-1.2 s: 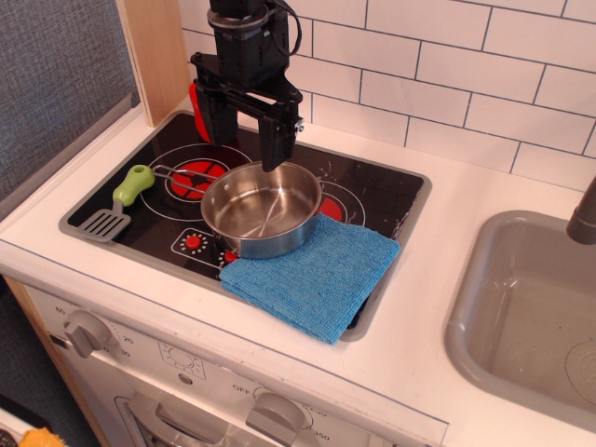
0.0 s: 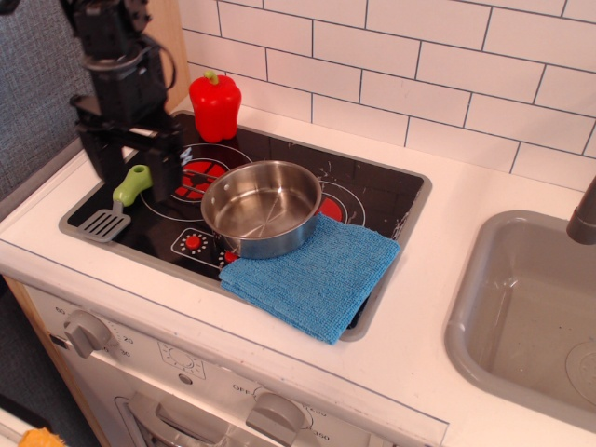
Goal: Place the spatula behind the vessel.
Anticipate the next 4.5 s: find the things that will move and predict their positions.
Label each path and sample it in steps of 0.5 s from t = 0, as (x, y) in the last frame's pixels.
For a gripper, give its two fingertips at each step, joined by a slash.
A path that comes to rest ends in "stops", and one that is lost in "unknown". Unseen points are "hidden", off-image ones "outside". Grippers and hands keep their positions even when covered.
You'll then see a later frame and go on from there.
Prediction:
green-handled grey spatula: (119, 204) (119, 204) (119, 204) (108, 198) (122, 179) (197, 143) (310, 136) (350, 175) (353, 188) (353, 188)
black robot gripper: (110, 182)/(164, 200) (74, 188)/(131, 208) (90, 208)/(143, 223) (87, 202)/(123, 213) (109, 185)/(134, 192) (188, 149)/(212, 156) (301, 141)/(325, 150) (338, 180)/(364, 191) (332, 173)/(381, 190) (317, 146)/(381, 168)

